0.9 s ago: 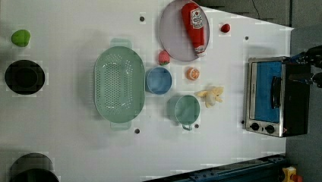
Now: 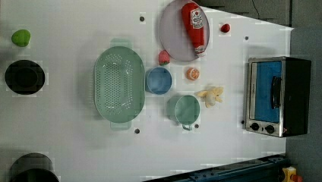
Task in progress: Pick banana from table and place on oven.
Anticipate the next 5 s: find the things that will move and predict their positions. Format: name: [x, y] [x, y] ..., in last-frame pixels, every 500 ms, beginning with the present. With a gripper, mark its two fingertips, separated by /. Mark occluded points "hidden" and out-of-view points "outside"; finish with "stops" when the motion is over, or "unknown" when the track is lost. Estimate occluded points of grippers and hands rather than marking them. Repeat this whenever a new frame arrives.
peeled toy banana: [210, 96] [210, 96] [210, 96] [210, 97] [215, 99] [234, 93] [253, 87] [291, 87] [313, 96] [308, 104] [303, 102]
black robot gripper: outside [240, 87]/[252, 105] [220, 92]/[231, 109] [210, 94]/[220, 109] [210, 95]/[218, 103] [230, 89]/[239, 98] [249, 84]/[260, 92] [289, 82]/[299, 90] [311, 92]/[320, 99] [307, 98]/[318, 107] [305, 92]/[315, 105]

